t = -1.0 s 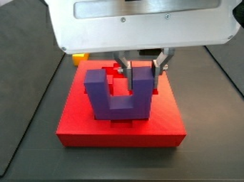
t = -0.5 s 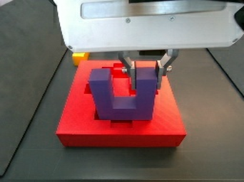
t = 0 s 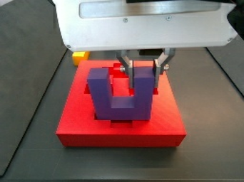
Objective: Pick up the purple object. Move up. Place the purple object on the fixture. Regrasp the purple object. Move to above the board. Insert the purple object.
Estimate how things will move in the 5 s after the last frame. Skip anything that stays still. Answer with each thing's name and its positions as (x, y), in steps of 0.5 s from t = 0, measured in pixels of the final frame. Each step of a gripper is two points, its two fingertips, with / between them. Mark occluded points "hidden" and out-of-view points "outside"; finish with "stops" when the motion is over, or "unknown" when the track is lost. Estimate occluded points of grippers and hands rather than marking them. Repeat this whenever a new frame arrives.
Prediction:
gripper: (154, 83)/(131, 84) (150, 83)/(127, 84) (150, 85)/(127, 86) (150, 84)/(128, 86) (152, 84)/(129, 86) (151, 85)/(128, 87) (156, 83)/(133, 85) (156, 84)/(133, 85) (155, 85)/(132, 86) (152, 85)/(129, 86) (149, 85)/(127, 86)

